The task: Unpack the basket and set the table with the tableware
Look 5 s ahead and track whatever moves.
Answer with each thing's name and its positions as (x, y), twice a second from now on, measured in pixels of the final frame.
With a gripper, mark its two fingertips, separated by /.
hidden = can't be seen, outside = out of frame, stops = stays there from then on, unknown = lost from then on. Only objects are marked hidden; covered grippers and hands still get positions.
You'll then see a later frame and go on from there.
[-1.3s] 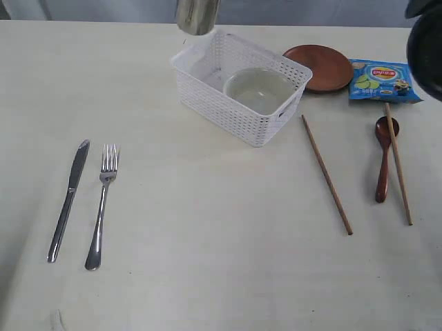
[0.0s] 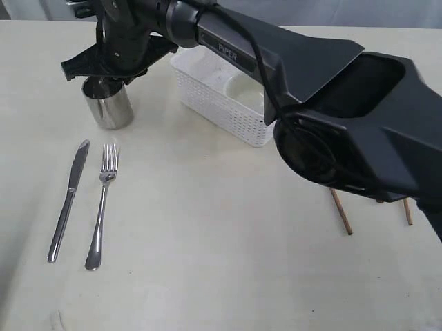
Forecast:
white bowl: (260, 94) (260, 94) (260, 94) (260, 94) (260, 94) (260, 94) (260, 94) (263, 94) (262, 78) (229, 73) (191, 100)
robot's right gripper: (115, 81)/(123, 78) (106, 64)/(124, 59) outside (280, 4)/(280, 4) (240, 51)/(240, 51) (214, 64)/(231, 61) (214, 75)/(238, 75) (215, 88)/(238, 90) (230, 81)/(235, 80) (220, 18)/(223, 17) (149, 114)/(151, 112)

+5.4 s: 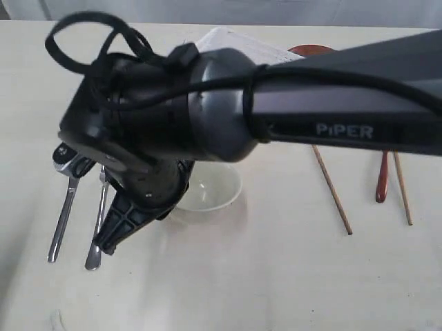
white bowl: (199, 181) (199, 188) (200, 193) stops
dark red wooden spoon: (385, 158) (385, 158) (385, 158) (385, 158) (385, 158) (385, 158) (385, 158) (385, 158) (383, 156) (360, 137) (312, 125)
wooden chopstick: (399, 164) (399, 164) (399, 164) (399, 164) (399, 164) (399, 164) (399, 164) (399, 164) (399, 164) (394, 165) (389, 166)
robot's right gripper: (164, 201)/(167, 198) (161, 223)/(175, 204) (155, 168)/(188, 133) (381, 32)/(403, 23) (410, 113)/(410, 113) (400, 154)/(400, 154) (365, 162)/(390, 166) (364, 164)/(389, 168) (361, 165)/(385, 170) (364, 163)/(372, 164) (312, 112)/(321, 111)

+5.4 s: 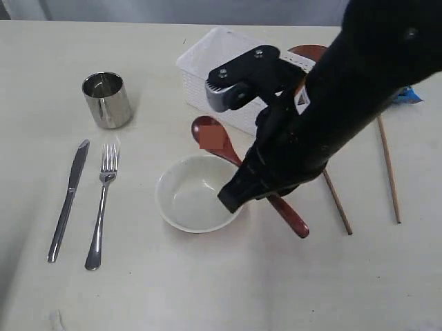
dark red wooden spoon: (249, 176) (231, 202) (228, 213) (221, 217) stops
wooden chopstick: (327, 174) (327, 174) (327, 174) (327, 174) (327, 174) (327, 174) (327, 174) (342, 164) (313, 137) (221, 183) (197, 194)
robot's right gripper: (253, 188)/(260, 182) (236, 212)/(242, 205) (227, 219)/(241, 206) (243, 146)/(267, 127) (343, 120)/(368, 117) (322, 161)/(344, 159) (316, 172)/(326, 171) (337, 168)/(340, 168) (294, 127)/(298, 126) (201, 178)/(206, 177) (190, 185)/(195, 185)

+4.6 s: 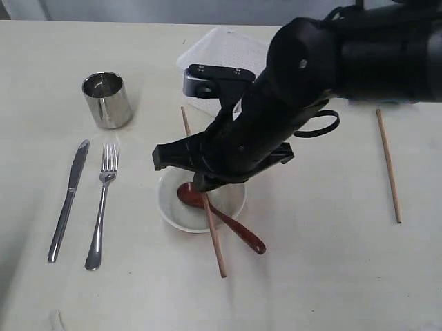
wooden chopstick: (203, 192) (196, 195) (192, 196) stops
wooden chopstick: (389, 166) (389, 166) (389, 166) (389, 166) (389, 166) (389, 166) (389, 166) (386, 165) (342, 131) (239, 151) (205, 183)
robot's right gripper: (198, 182)/(203, 182) (190, 184)/(194, 184) (182, 177)/(204, 176) (302, 96)/(327, 93) (416, 121)/(439, 124) (382, 151)/(403, 154) (376, 144)/(396, 146) (379, 152)/(386, 153) (360, 114)/(364, 114) (229, 116)/(233, 117) (197, 163)/(201, 164)

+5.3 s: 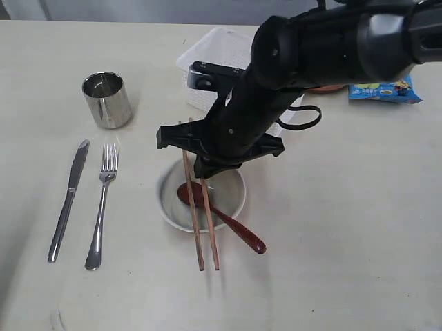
wooden chopstick: (191, 196) (191, 196) (191, 196) (191, 196) (191, 196) (191, 196) (191, 196) (191, 196) (197, 195) (201, 193) (201, 193)
robot's right gripper: (199, 170)/(203, 171) (199, 170)/(203, 170) (193, 170)/(208, 171) (186, 155)/(208, 156) (162, 186)/(166, 185) (168, 186)/(171, 186) (166, 179)/(169, 177) (174, 190)/(177, 188) (183, 194)/(187, 192) (187, 188)/(191, 187) (185, 180)/(188, 178)

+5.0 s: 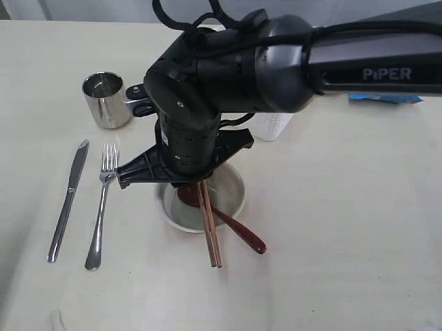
blue chip bag: (384, 81) (384, 81) (384, 81) (384, 81) (384, 81) (384, 81) (384, 81) (384, 81) (382, 78) (386, 27) (322, 37)
robot's right gripper: (185, 180)/(188, 178) (180, 152)/(183, 151) (288, 48)/(292, 46) (297, 33)/(315, 27) (400, 70)/(418, 83) (401, 49)/(413, 62) (421, 51)/(432, 67) (398, 67)/(414, 91) (390, 75)/(400, 94) (408, 33)/(409, 36) (333, 33)/(335, 34)

